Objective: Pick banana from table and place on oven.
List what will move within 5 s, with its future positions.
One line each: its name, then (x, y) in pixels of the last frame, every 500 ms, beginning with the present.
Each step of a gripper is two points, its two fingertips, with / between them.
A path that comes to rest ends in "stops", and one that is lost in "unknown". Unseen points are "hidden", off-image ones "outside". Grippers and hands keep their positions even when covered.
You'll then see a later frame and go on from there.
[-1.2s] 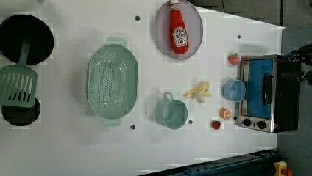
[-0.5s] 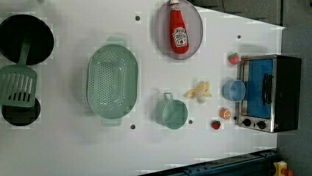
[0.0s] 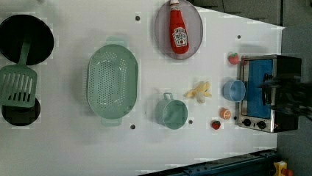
peeled toy banana: (199, 92) (199, 92) (199, 92) (199, 93) (200, 92) (209, 90) (225, 92) (252, 94) (279, 96) (300, 97) (295, 97)
black robot gripper: (257, 86)/(269, 107) (212, 92)/(225, 108) (209, 80)/(220, 96) (195, 91)/(206, 105) (192, 94)/(200, 103) (202, 93)/(209, 99) (218, 96)/(226, 102) (245, 97)/(253, 104) (272, 99)/(280, 105) (295, 99)/(303, 106) (299, 95)/(308, 108)

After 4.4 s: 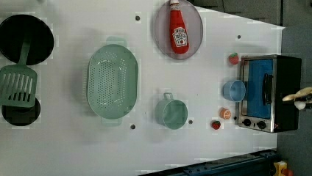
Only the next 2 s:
peeled toy banana: (301, 97) (296, 97) (291, 97) stops
black robot gripper: (294, 100)/(302, 106) (298, 96)/(307, 108) (302, 92)/(311, 110) outside outside

